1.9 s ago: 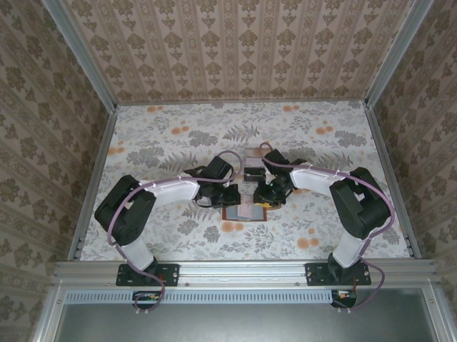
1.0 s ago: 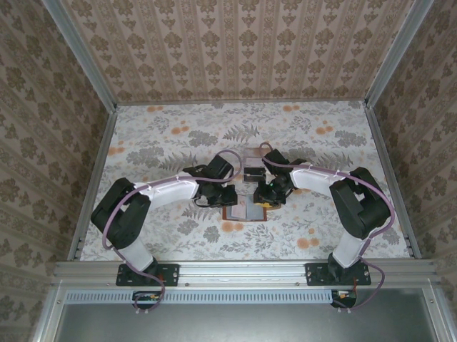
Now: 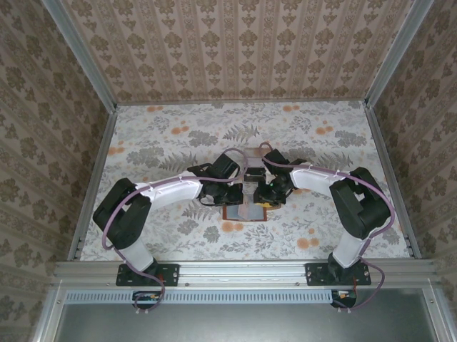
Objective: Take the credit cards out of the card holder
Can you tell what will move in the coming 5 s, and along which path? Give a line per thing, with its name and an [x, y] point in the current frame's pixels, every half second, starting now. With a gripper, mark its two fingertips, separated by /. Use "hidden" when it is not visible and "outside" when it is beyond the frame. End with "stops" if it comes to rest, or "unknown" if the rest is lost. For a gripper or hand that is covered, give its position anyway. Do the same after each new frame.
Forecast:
white and pink credit card: [244, 205] [236, 203] [239, 191] [251, 175] [256, 162] stops
robot's left gripper: [240, 202]/[240, 202] [234, 200]/[234, 200] [238, 188]/[238, 188] [248, 171]/[248, 171] [256, 154]/[256, 154] [257, 156]/[257, 156] [256, 158]/[257, 160] [256, 155]/[256, 159] [253, 153]/[254, 153] [250, 167]/[251, 167] [253, 187]/[255, 187]
robot's right gripper: [256, 203]/[261, 204] [259, 201]/[265, 203] [269, 193]/[274, 195] [283, 188]/[289, 189] [286, 190]/[291, 192] [286, 190]/[292, 192] [287, 191]/[292, 193] [286, 192]/[291, 194] [278, 195]/[284, 196] [270, 202]/[275, 203] [270, 206]/[275, 207]

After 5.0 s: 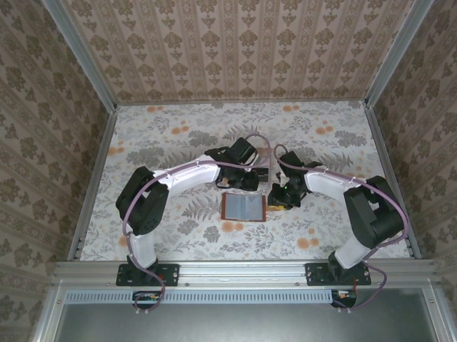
robot's left gripper: [253, 187]/[255, 187] [257, 199]/[260, 199] [259, 205]/[264, 204] [258, 208]/[263, 208] [253, 208]/[258, 208] [240, 208]/[248, 208] [233, 204]/[242, 205] [236, 204]/[239, 204] [234, 204]/[236, 204] [225, 206]/[229, 208] [219, 208]/[224, 209]

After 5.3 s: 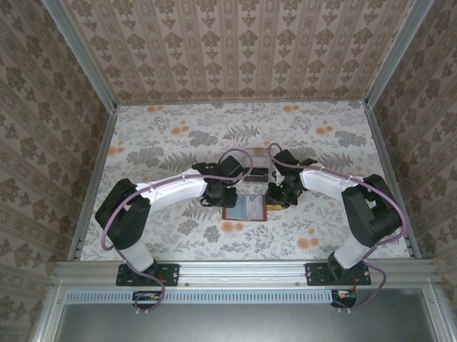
white and pink credit card: [253, 207] [253, 207] [253, 207] [253, 207] [253, 207] [252, 207] [251, 207] [251, 207] [250, 207] [246, 206] [238, 205]
robot's left gripper: [225, 203]/[230, 204] [246, 203]/[251, 202] [247, 204]/[251, 203] [247, 204]/[252, 203] [246, 205]/[251, 204] [244, 205]/[249, 204] [243, 203]/[248, 202] [243, 205]/[248, 204] [245, 205]/[246, 204] [238, 205]/[240, 204] [233, 202]/[234, 202]
robot's right gripper: [268, 205]/[273, 206] [261, 202]/[266, 204] stops

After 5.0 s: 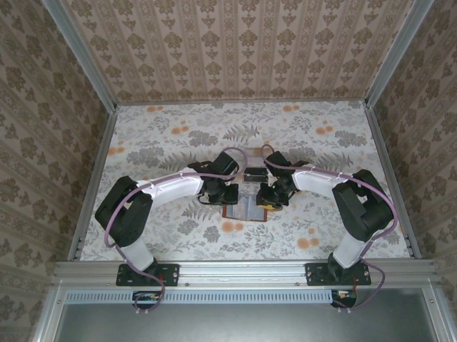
white and pink credit card: [238, 205] [241, 204] [245, 205] [244, 202] [244, 199] [245, 185] [249, 175] [251, 163] [253, 157] [255, 154] [256, 152]
robot's left gripper: [233, 202]/[234, 202] [238, 201]/[241, 201] [244, 205]/[246, 205] [243, 204]/[244, 204] [240, 199]/[241, 199] [245, 178]/[245, 178] [250, 171]/[250, 171] [252, 164]/[252, 164] [252, 155]/[252, 155] [258, 149]/[258, 149] [257, 153]/[257, 153]
robot's right gripper: [259, 205]/[264, 206] [259, 205]/[264, 206] [259, 205]/[264, 206] [258, 204]/[263, 205] [261, 204]/[266, 205] [269, 200]/[274, 201] [276, 196]/[281, 197] [282, 196]/[287, 197] stops

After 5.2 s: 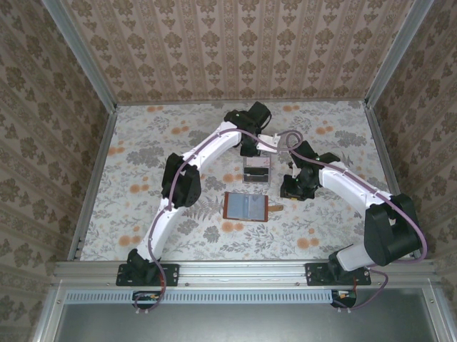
robot's left gripper: [256, 150]/[255, 152] [256, 140]/[256, 144] [252, 136]/[253, 140] [244, 143]/[249, 147] [251, 165]/[255, 167] [252, 185]/[256, 186] [257, 195]/[261, 195] [262, 202]/[266, 202] [262, 208]/[266, 208] [258, 209]/[263, 209] [249, 208]/[255, 209]
robot's right gripper: [284, 196]/[289, 197] [284, 198]/[290, 199] [283, 197]/[289, 198] [275, 197]/[281, 199] [273, 201]/[278, 203] [274, 206]/[279, 207] stops

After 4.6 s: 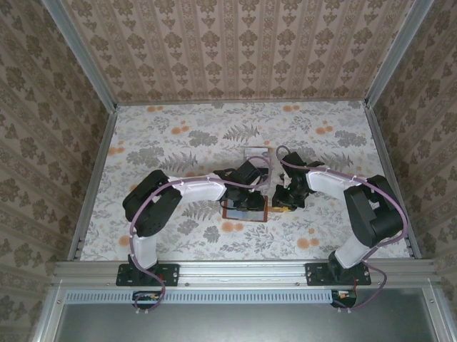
robot's left gripper: [256, 209]/[261, 209] [248, 208]/[253, 209] [241, 207]/[247, 209] [237, 206]/[245, 208] [238, 207]/[244, 209] [236, 208]/[241, 209] [236, 207]/[240, 207] [230, 202]/[233, 202] [209, 197]/[214, 197] [201, 199]/[206, 198] [204, 198]/[209, 197]
robot's right gripper: [275, 208]/[280, 209] [275, 208]/[280, 209] [275, 208]/[280, 209] [275, 208]/[280, 209] [265, 204]/[270, 205] [253, 202]/[259, 204] [249, 201]/[256, 205] [243, 199]/[250, 203] [230, 199]/[237, 202] [221, 203]/[229, 205] [219, 206]/[227, 208]

